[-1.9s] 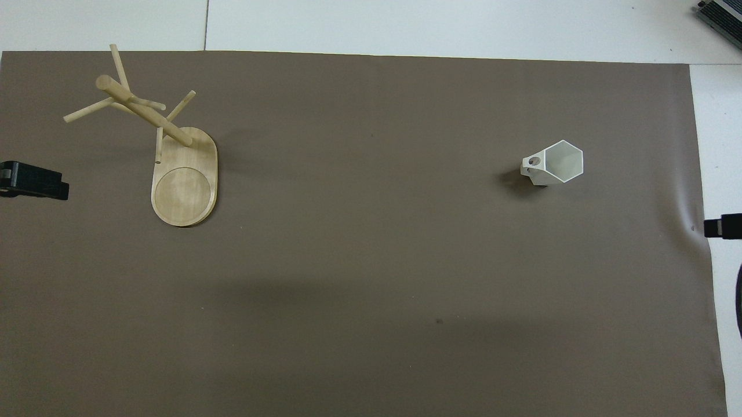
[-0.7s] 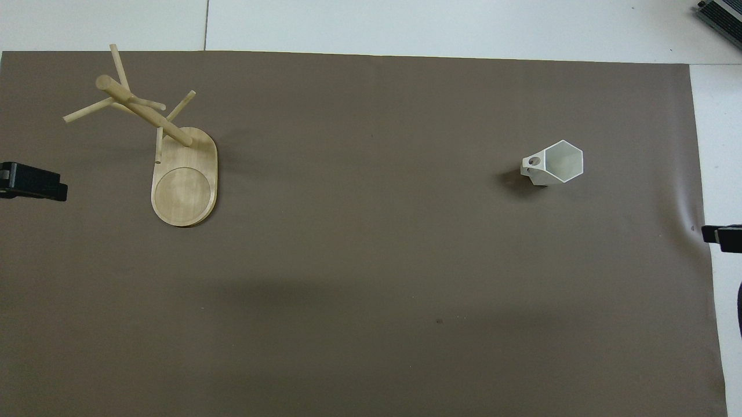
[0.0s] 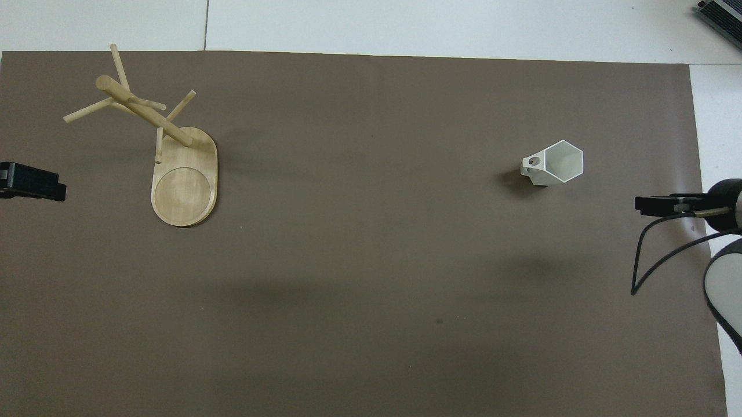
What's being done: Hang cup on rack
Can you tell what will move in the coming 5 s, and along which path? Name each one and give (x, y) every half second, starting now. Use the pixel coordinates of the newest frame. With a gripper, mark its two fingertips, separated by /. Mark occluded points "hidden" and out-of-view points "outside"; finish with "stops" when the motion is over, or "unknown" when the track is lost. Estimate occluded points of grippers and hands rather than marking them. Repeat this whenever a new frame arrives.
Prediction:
white hexagonal cup: (554, 163) (554, 163) (554, 163) (554, 163) (554, 163) (562, 163) (545, 170) (481, 126) (366, 111) (275, 149) (241, 166)
robot's left gripper: (57, 192)/outside (57, 192)/outside (57, 192)/outside (57, 192)/outside (56, 192)/outside (56, 192)/outside (54, 191)/outside (53, 191)/outside (55, 191)/outside (102, 209)/(52, 175) (141, 226)/(114, 173)
robot's right gripper: (689, 200)/(638, 203) (636, 179)/(592, 181) (622, 168)/(579, 169) (610, 163)/(568, 161) (599, 162)/(571, 161) (582, 161)/(581, 161) (567, 166)/(565, 166) (503, 124)/(502, 124) (393, 110)/(392, 109) (303, 148)/(302, 147) (271, 166)/(269, 166)

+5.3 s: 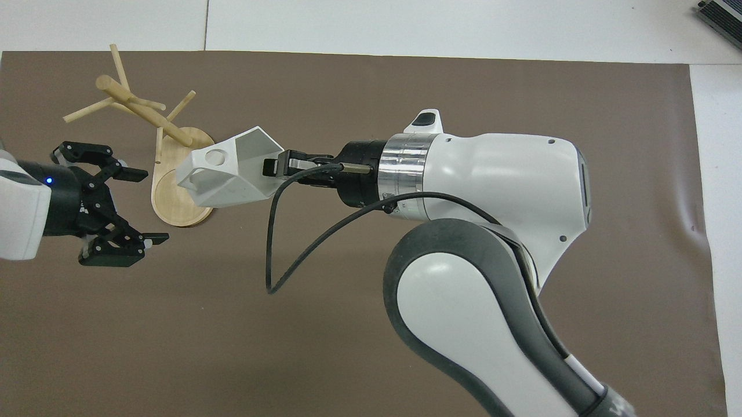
white hexagonal cup: (232, 170) (230, 173) (230, 173) (230, 173) (230, 173) (231, 173) (232, 172) (225, 166) (215, 152) (213, 137) (201, 127)
robot's left gripper: (161, 234)/(141, 177) (202, 232)/(186, 174) (214, 219)/(197, 160) (226, 219)/(210, 158) (229, 208)/(217, 164) (231, 209)/(219, 165) (231, 209)/(218, 166) (225, 206)/(208, 168) (214, 192)/(186, 164) (224, 171)/(195, 152) (218, 160)/(188, 147)
robot's right gripper: (268, 169)/(266, 168) (266, 171)/(265, 170) (267, 171)/(265, 170) (267, 171)/(265, 170) (267, 171)/(265, 171) (277, 172)/(265, 171) (304, 171)/(256, 160) (350, 141)/(308, 122) (494, 136)/(447, 131) (617, 151)/(563, 148) (673, 149)/(615, 145)

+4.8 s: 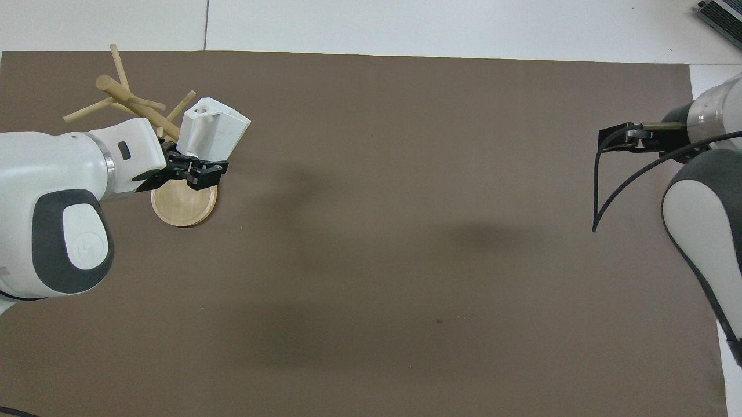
white hexagonal cup: (212, 132) (188, 122) (180, 117) (172, 115) (169, 115) (173, 115) (172, 112) stops
robot's left gripper: (224, 165)/(195, 150) (207, 153)/(176, 146) (201, 142)/(170, 141) (197, 137)/(169, 142) (200, 131)/(176, 145) (201, 128)/(179, 145) (201, 125)/(173, 149) (184, 135)/(146, 151) (160, 160)/(110, 166) (132, 173)/(75, 176) (96, 199)/(32, 191)
robot's right gripper: (659, 150)/(601, 146) (682, 155)/(622, 151) (709, 173)/(644, 167) outside/(679, 175) outside/(689, 178) outside/(691, 179) outside/(691, 179) outside/(690, 179) (736, 186)/(677, 176) stops

